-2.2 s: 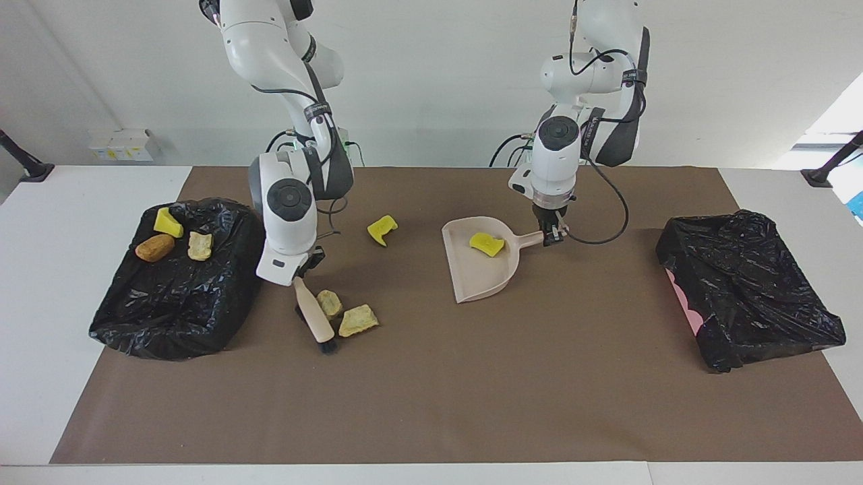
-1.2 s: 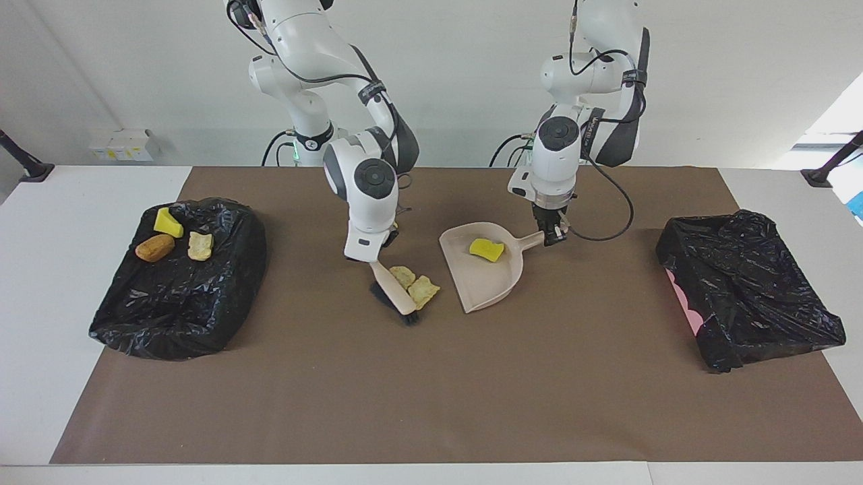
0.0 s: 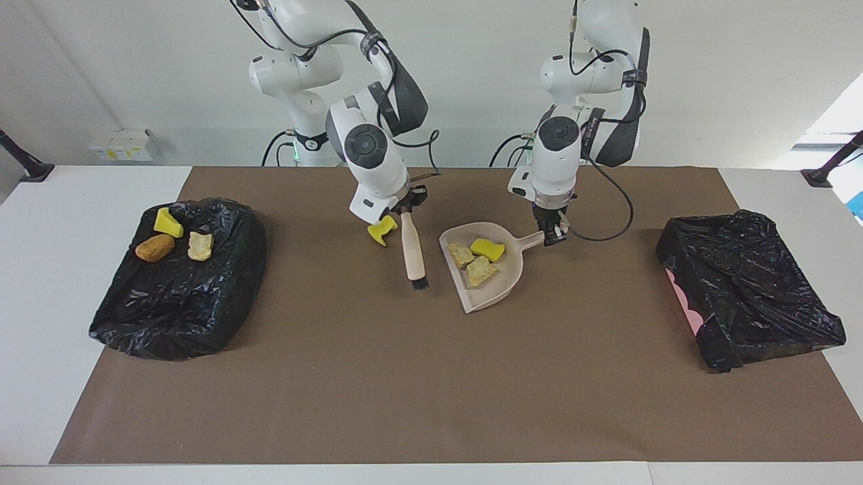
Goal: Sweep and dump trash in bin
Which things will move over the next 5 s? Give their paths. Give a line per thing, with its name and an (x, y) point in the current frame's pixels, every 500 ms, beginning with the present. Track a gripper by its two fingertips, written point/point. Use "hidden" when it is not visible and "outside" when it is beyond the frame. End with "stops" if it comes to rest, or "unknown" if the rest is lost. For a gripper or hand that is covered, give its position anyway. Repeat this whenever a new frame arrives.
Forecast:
beige hand brush with black bristles: (413, 249) (376, 222) (363, 195) (385, 213) (434, 223) (452, 224) (439, 216) (431, 220) (433, 229) (454, 229) (433, 232)
beige dustpan: (483, 263) (481, 254) (475, 248) (475, 248) (476, 248) (480, 249) (485, 250) (487, 251) (487, 251) (488, 251) (508, 253)
yellow sponge piece: (488, 249) (487, 243) (480, 237) (480, 237) (485, 237) (493, 235) (499, 235) (500, 236) (500, 236) (501, 236) (521, 239)
curved yellow sponge piece: (382, 229) (382, 229) (382, 229) (395, 236) (443, 244) (465, 245) (462, 251) (460, 253) (462, 252) (476, 248) (490, 250)
small bread piece: (461, 253) (459, 245) (452, 237) (452, 236) (462, 235) (474, 234) (478, 238) (479, 240) (479, 239) (481, 237) (498, 239)
large bread piece: (480, 271) (475, 263) (467, 256) (467, 256) (473, 257) (488, 258) (496, 261) (498, 261) (498, 261) (499, 262) (517, 265)
robot's left gripper: (543, 236)/(548, 245) (543, 236)/(547, 246) (535, 233)/(538, 242) (536, 232)/(539, 242) (537, 233)/(539, 242) (541, 234)/(544, 243) (549, 236)/(552, 246) (550, 236)/(553, 246) (550, 236)/(553, 246) (551, 237)/(553, 246) (571, 241)/(573, 251)
robot's right gripper: (400, 212)/(409, 210) (383, 181)/(392, 184) (376, 162)/(383, 165) (394, 183)/(401, 186) (438, 194)/(446, 196) (461, 194)/(469, 194) (439, 184)/(448, 185) (417, 183)/(426, 183) (424, 200)/(432, 199) (442, 198)/(450, 197) (423, 200)/(431, 199)

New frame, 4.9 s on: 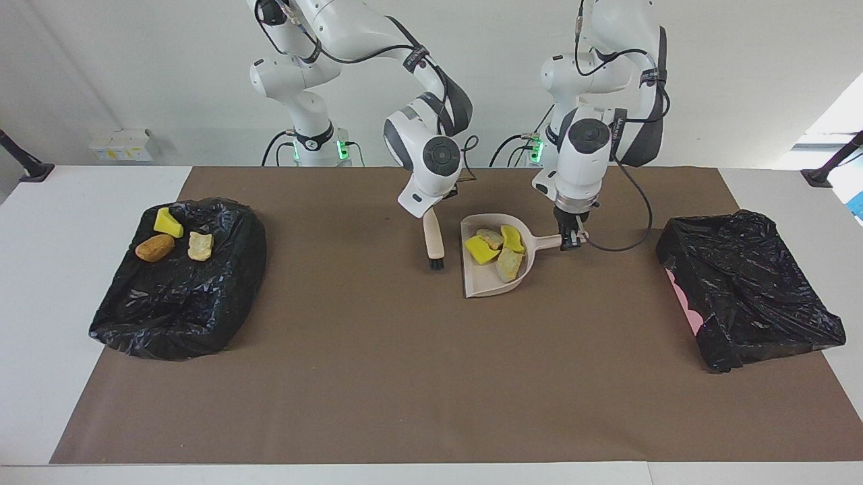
beige hand brush with black bristles: (433, 233) (441, 225) (457, 212) (466, 208) stops
beige dustpan: (499, 252) (573, 257) (671, 255) (751, 246) (790, 245) (804, 235) (810, 217) (775, 228) (704, 262) (621, 301) (549, 333)
yellow sponge piece: (512, 238) (582, 239) (672, 233) (746, 222) (772, 225) (759, 225) (747, 221) hidden hidden (712, 256) (712, 256)
curved yellow sponge piece: (481, 249) (554, 256) (654, 256) (733, 249) (754, 256) (737, 257) (728, 249) hidden hidden (734, 251) (734, 251)
small bread piece: (489, 238) (559, 241) (651, 239) (724, 232) (737, 240) (708, 250) (700, 251) hidden hidden (697, 251) (697, 251)
large bread piece: (508, 264) (586, 270) (692, 264) (774, 252) (794, 253) (770, 257) (760, 264) hidden hidden (762, 264) (762, 264)
robot's left gripper: (564, 240)/(566, 250) (637, 242)/(641, 253) (733, 221)/(744, 231) (813, 200)/(827, 208) outside outside outside outside (764, 199)/(778, 207) (651, 232)/(665, 238) (556, 263)/(569, 266)
robot's right gripper: (423, 200)/(432, 200) (427, 196)/(435, 195) (451, 178)/(460, 177) (458, 181)/(466, 180) (455, 185)/(472, 185) (453, 180)/(485, 178) (445, 181)/(480, 178) (402, 184)/(440, 176) (348, 195)/(389, 183) (293, 204)/(338, 190) (240, 200)/(288, 192)

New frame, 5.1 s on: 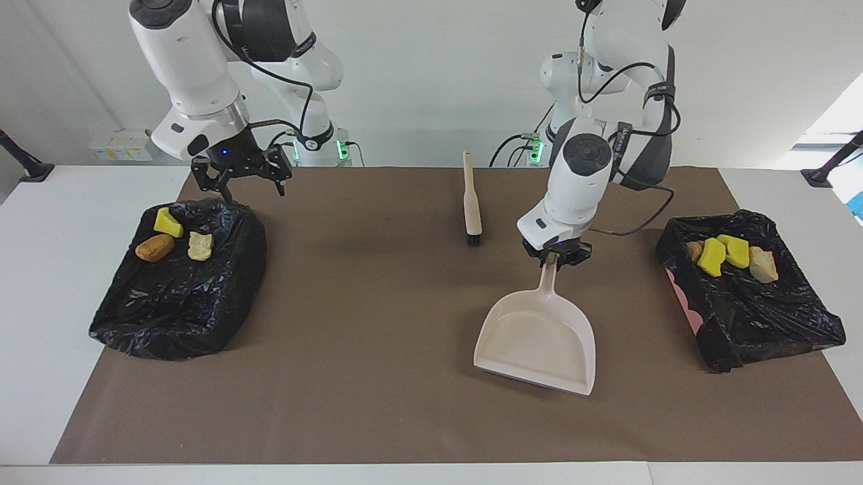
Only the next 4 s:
beige dustpan: (538, 338) (511, 348) (492, 356) (484, 356) stops
robot's left gripper: (545, 265)/(558, 268) (501, 277)/(514, 278) (477, 289)/(489, 290) (466, 284)/(501, 285) (535, 268)/(578, 269) (630, 213)/(679, 217) (667, 175)/(715, 181) (657, 167)/(705, 175) (649, 165)/(697, 172)
robot's right gripper: (233, 200)/(281, 193) (219, 200)/(267, 194) (196, 189)/(245, 186) (192, 180)/(240, 181) (190, 168)/(238, 169) (193, 162)/(241, 163) (186, 166)/(235, 167) stops

